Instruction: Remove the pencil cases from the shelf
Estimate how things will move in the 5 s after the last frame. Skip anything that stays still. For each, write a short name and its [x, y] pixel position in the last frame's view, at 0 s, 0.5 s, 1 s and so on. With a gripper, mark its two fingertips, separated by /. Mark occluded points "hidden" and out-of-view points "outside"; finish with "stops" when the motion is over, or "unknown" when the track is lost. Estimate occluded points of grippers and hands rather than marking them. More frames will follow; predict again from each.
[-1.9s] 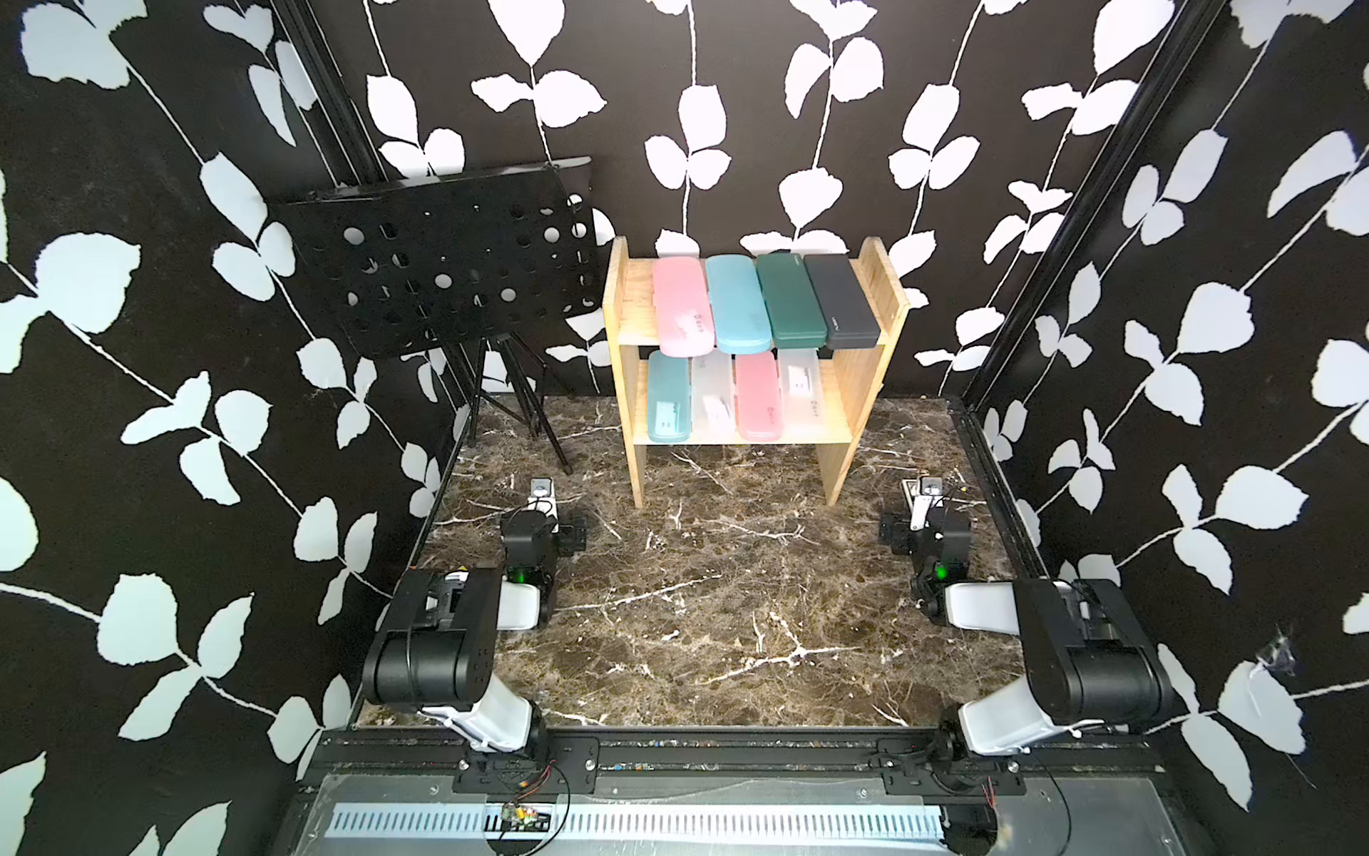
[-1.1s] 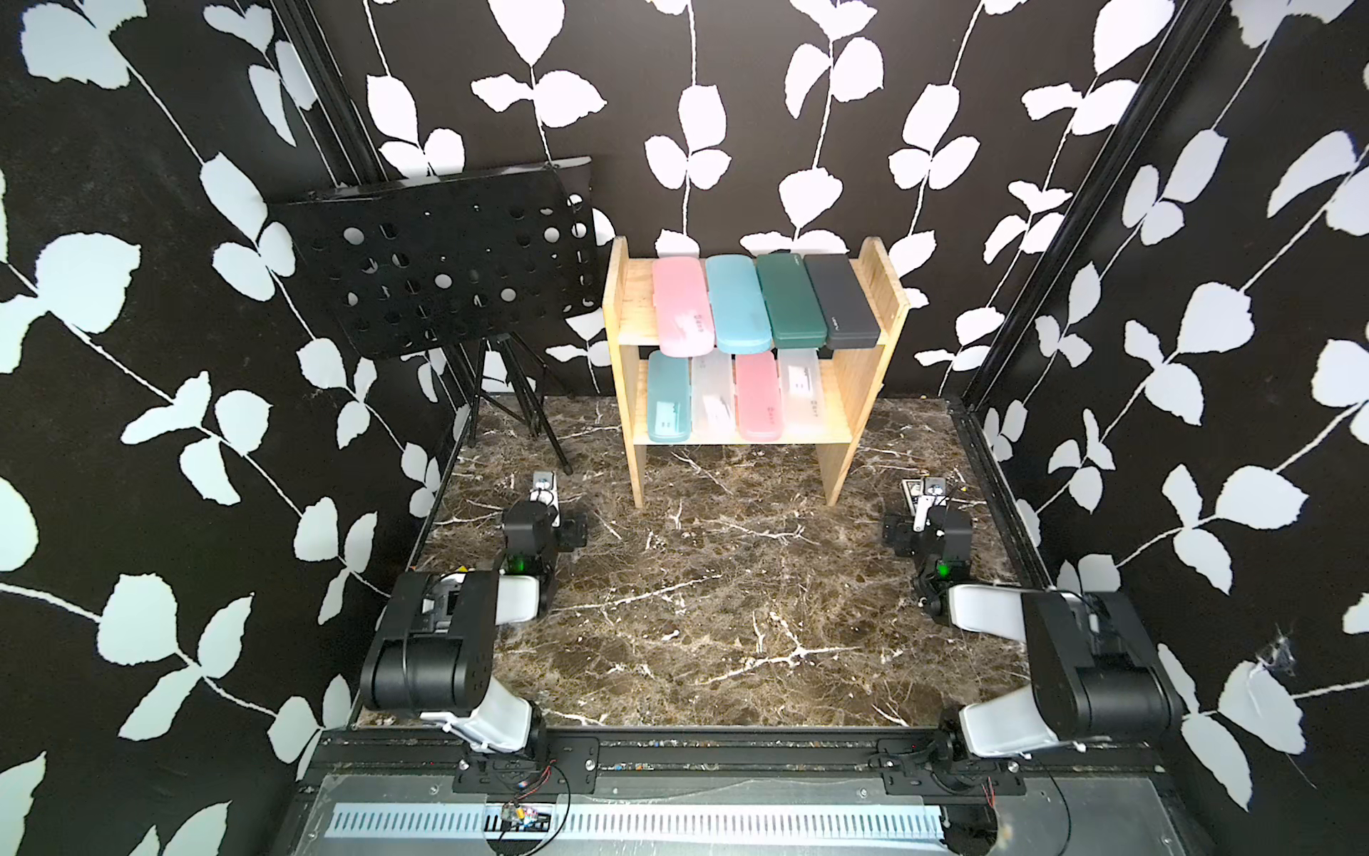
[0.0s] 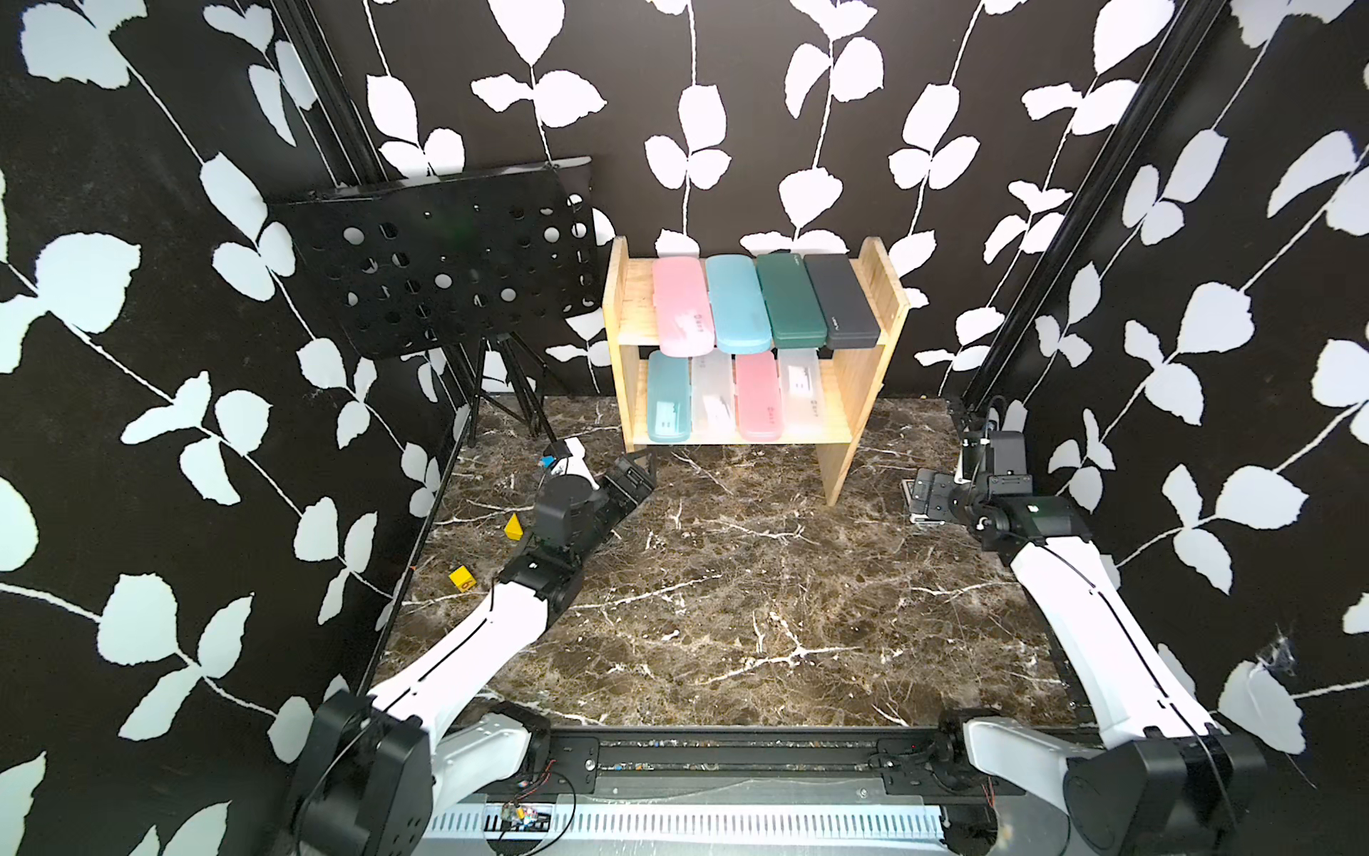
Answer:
left gripper: [648, 462]/[652, 481] [678, 415]/[678, 439] [678, 413]/[678, 437] [673, 419]/[674, 442] [667, 426]/[670, 447] [669, 428]/[670, 447] [670, 430]/[670, 447] [666, 432]/[668, 447] [655, 456]/[657, 475] [661, 442]/[663, 463] [670, 425]/[670, 448]

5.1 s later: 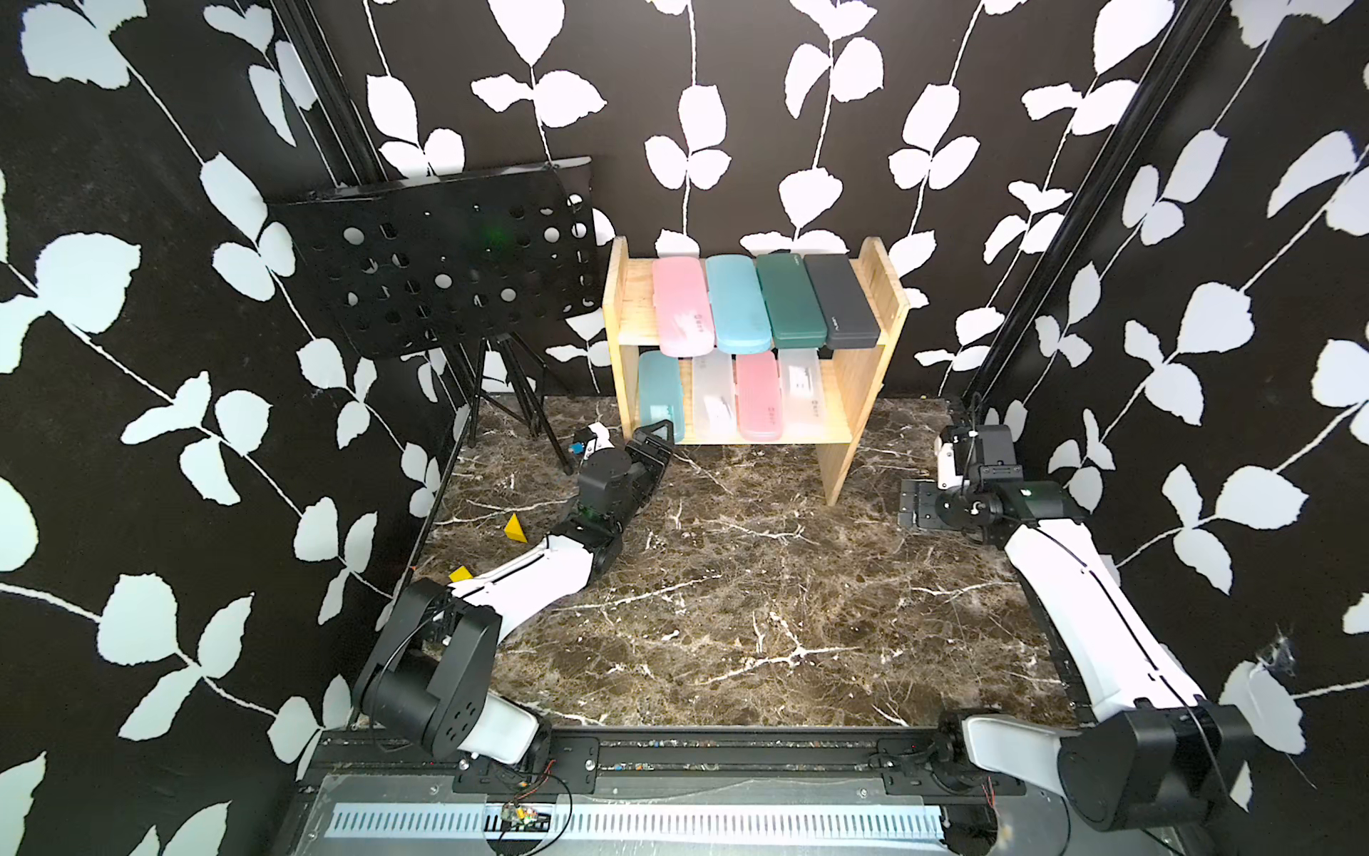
translucent teal pencil case: [661, 396] [661, 396] [661, 396] [661, 396] [657, 403] [655, 407] [655, 406] [656, 404] [660, 398] [662, 409] [669, 436]
left gripper: [672, 422]/[672, 445] [670, 428]/[670, 447] [670, 430]/[670, 447] [665, 432]/[665, 447] [660, 439]/[661, 454] [660, 437]/[661, 455] [665, 426]/[665, 448] [665, 424]/[665, 443] [668, 418]/[668, 435] [665, 437]/[664, 452] [664, 471]/[662, 483]
right gripper: [901, 492]/[901, 518] [901, 492]/[901, 518] [901, 492]/[901, 518] [901, 492]/[901, 518] [901, 492]/[901, 518] [901, 493]/[901, 519] [901, 494]/[901, 520] [901, 494]/[901, 520] [902, 494]/[902, 520] [897, 502]/[898, 530] [878, 515]/[881, 547]

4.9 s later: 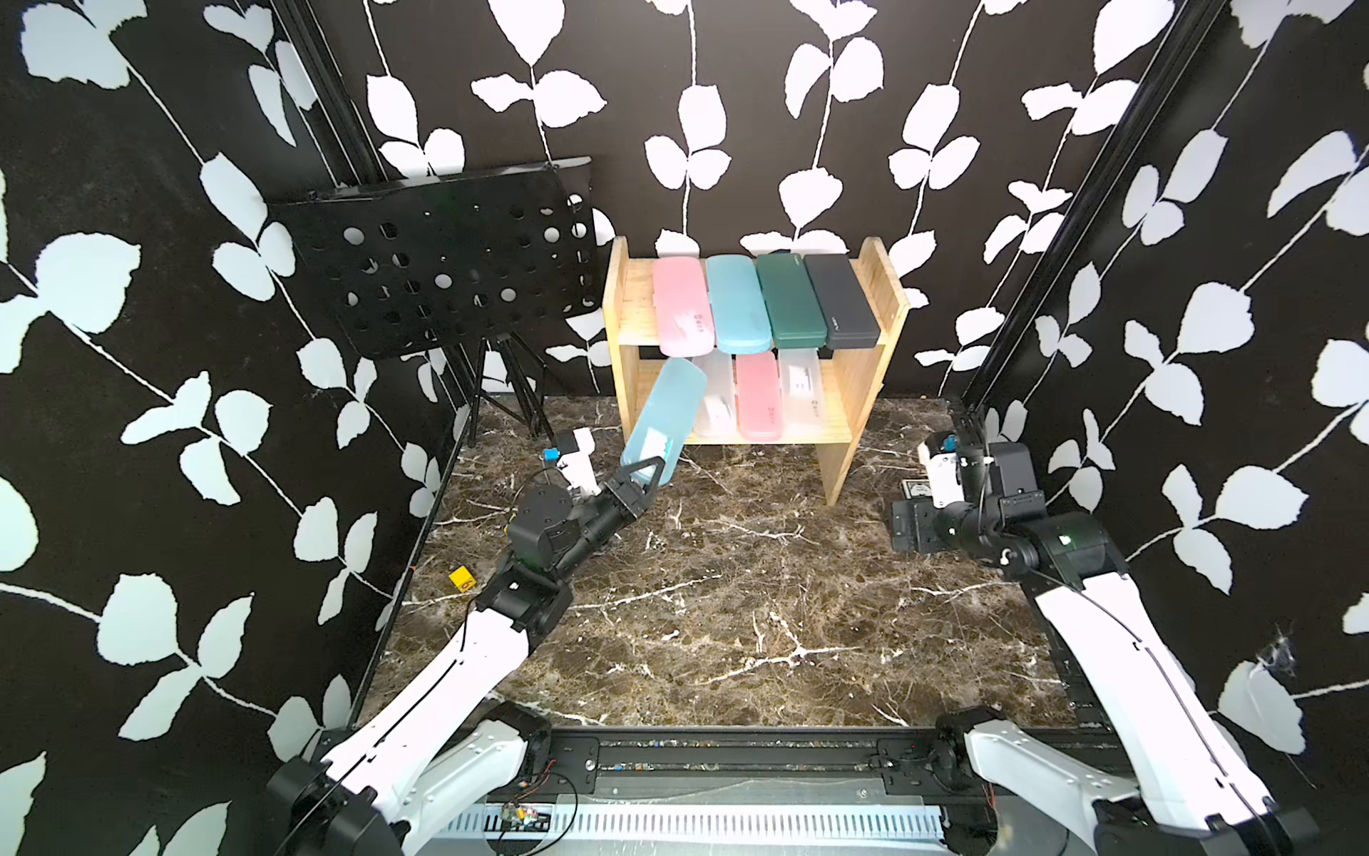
translucent teal pencil case: [663, 422] [684, 477] [704, 532] [721, 576] [721, 580] [736, 582] [812, 581] [869, 576] [892, 579] [908, 582] [911, 582]
left gripper: [661, 458]/[659, 471] [673, 507]/[670, 518] [685, 556]/[682, 566] [694, 595]/[690, 604] [689, 598]/[686, 606] [684, 591]/[680, 606] [671, 559]/[660, 586] [660, 536]/[647, 571] [661, 535]/[648, 569] [661, 533]/[650, 568] [669, 524]/[657, 559]
right gripper: [892, 509]/[894, 539] [840, 532]/[844, 567] [788, 555]/[795, 594] [745, 575]/[753, 616] [736, 579]/[745, 612] [743, 580]/[755, 600] [797, 571]/[829, 573] [843, 556]/[886, 551] [865, 554]/[909, 550] [880, 554]/[925, 550] [882, 537]/[903, 552]

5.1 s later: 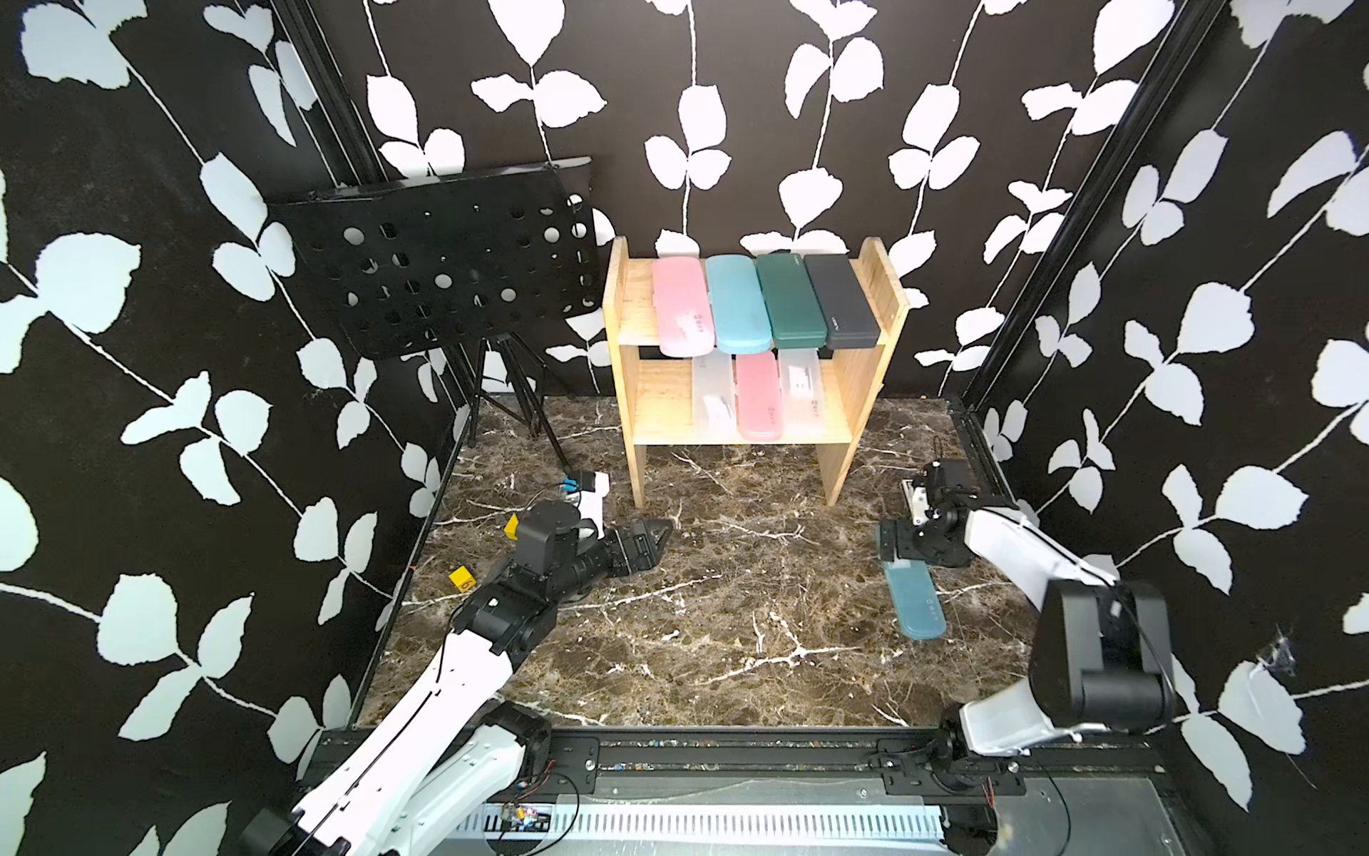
frosted clear pencil case: [712, 394] [712, 394] [712, 394] [712, 394] [712, 394] [712, 393] [712, 392] [710, 389] [707, 393] [696, 409] [689, 421]
left gripper: [672, 522]/[659, 556] [699, 481]/[692, 509] [725, 467]/[722, 496] [740, 452]/[740, 481] [740, 436]/[740, 465] [735, 427]/[735, 454] [726, 422]/[726, 448] [714, 415]/[714, 439] [708, 418]/[708, 437] [695, 439]/[695, 456] [692, 452]/[692, 470]
right gripper: [881, 533]/[896, 552] [884, 513]/[888, 539] [885, 517]/[889, 543] [885, 520]/[889, 545] [882, 518]/[887, 544] [881, 518]/[886, 544] [881, 518]/[886, 544] [881, 518]/[886, 544] [881, 518]/[886, 544] [876, 518]/[880, 545] [861, 516]/[865, 544]

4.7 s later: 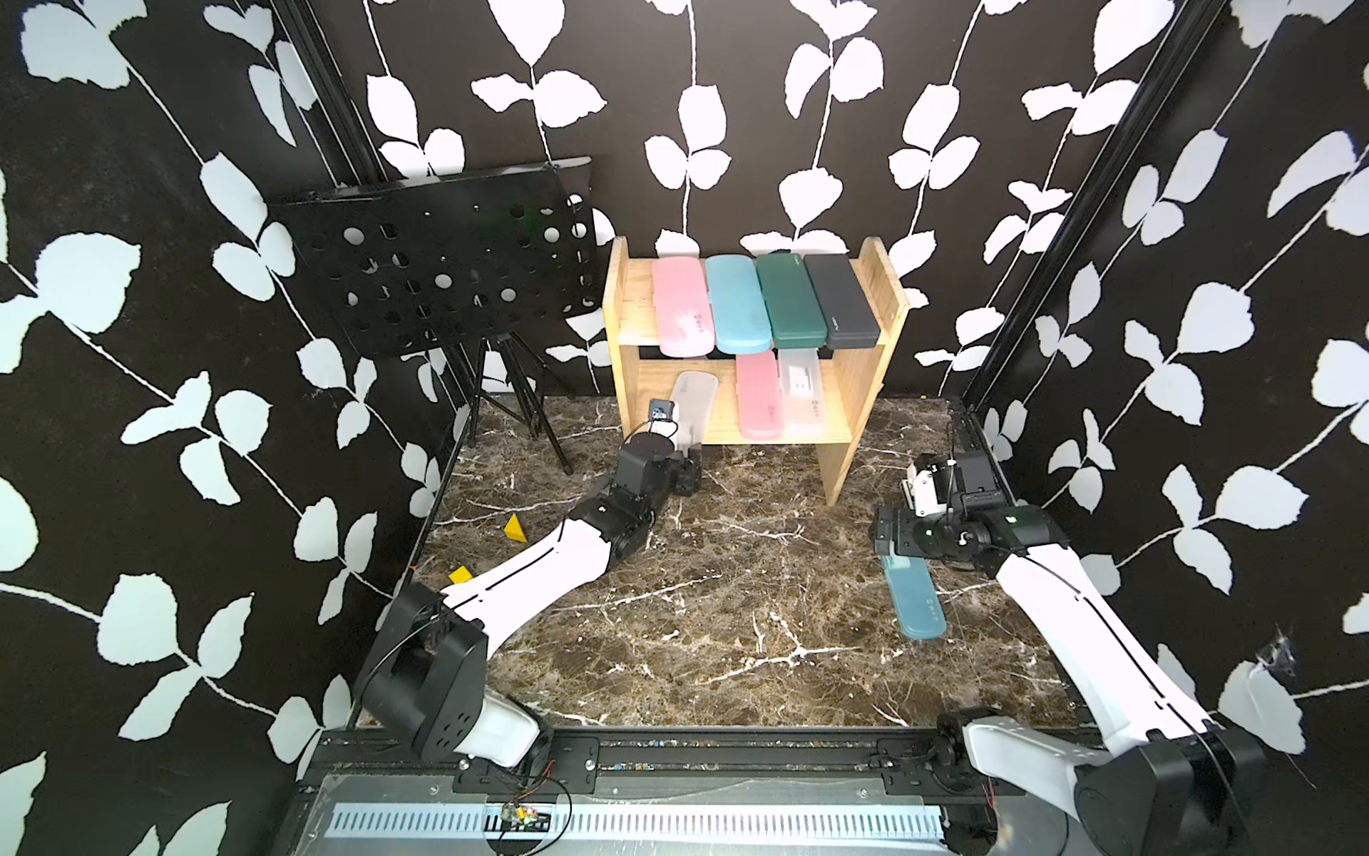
frosted clear pencil case: [691, 417] [688, 423] [688, 426] [682, 432] [669, 452] [657, 481] [652, 490] [646, 494] [734, 494] [720, 538] [715, 544]
left gripper: [689, 449]/[689, 467] [693, 454]/[693, 472] [696, 447]/[696, 465] [689, 452]/[689, 469] [678, 481]/[676, 497] [670, 520]/[663, 533] [665, 526]/[657, 539] [665, 529]/[655, 546] [699, 541]/[684, 569] [762, 567]/[744, 575] [754, 557]/[743, 566]
right gripper: [873, 518]/[877, 546] [855, 515]/[860, 543] [846, 514]/[850, 541] [844, 515]/[849, 544] [802, 511]/[813, 540] [725, 503]/[747, 531] [644, 473]/[670, 501] [648, 473]/[659, 488] [736, 473]/[742, 484] [723, 513]/[730, 521] [718, 517]/[730, 528]

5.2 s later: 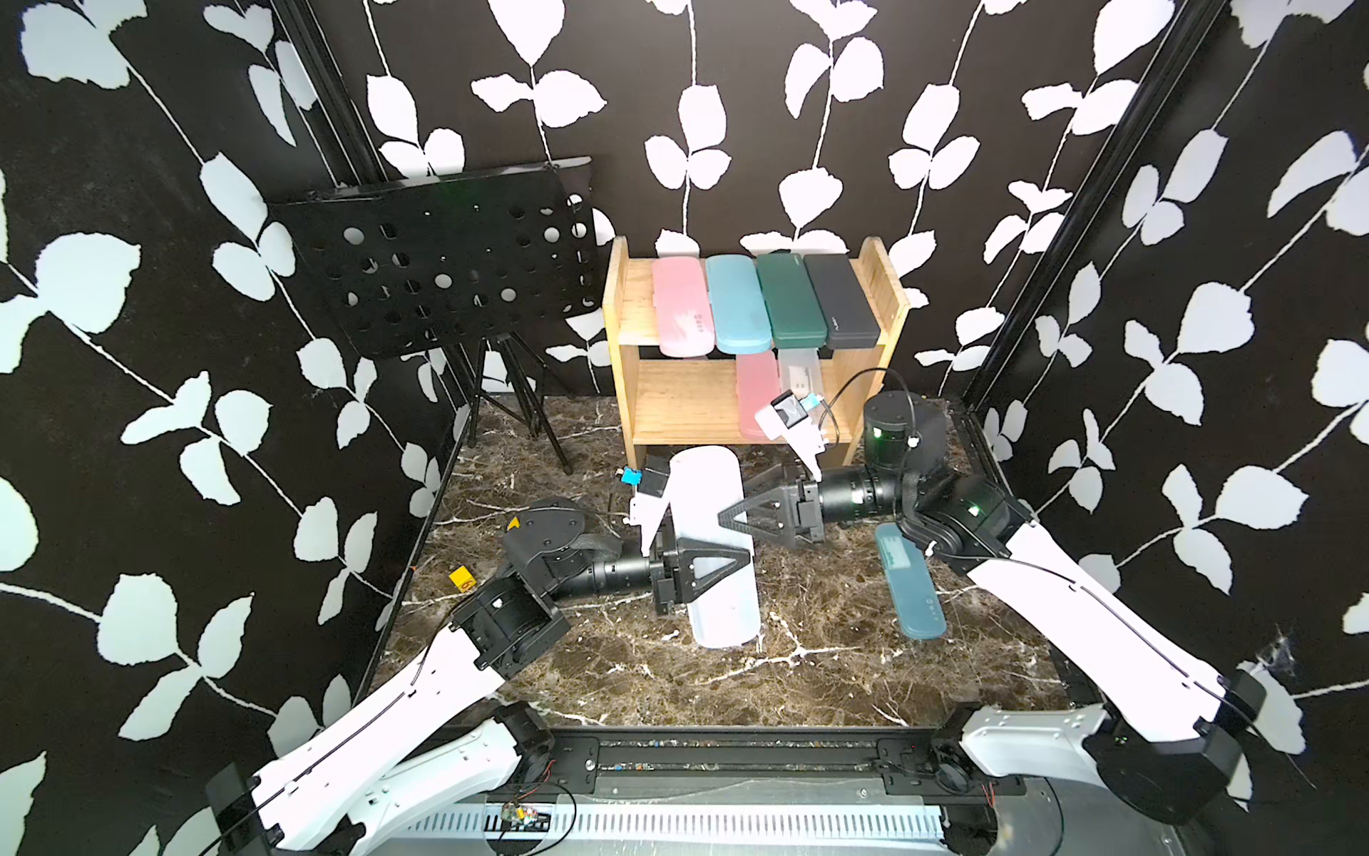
frosted clear pencil case: [714, 546] [707, 512] [699, 499] [696, 498] [699, 495] [795, 541] [857, 586] [870, 600] stops
left gripper: [751, 554]/[742, 563] [736, 511]/[724, 525] [723, 496]/[710, 511] [718, 496]/[705, 514] [713, 496]/[699, 526] [700, 496]/[685, 535] [703, 507]/[686, 547] [702, 518]/[687, 557] [702, 522]/[687, 560] [702, 522]/[687, 561] [734, 494]/[719, 529]
right gripper: [717, 516]/[732, 531] [727, 548]/[751, 578] [710, 563]/[739, 600] [685, 560]/[717, 594] [690, 548]/[717, 581] [780, 590]/[809, 602] [836, 620]/[875, 623] [847, 625]/[894, 624] [847, 616]/[900, 614] [844, 600]/[899, 600] [846, 554]/[871, 574]

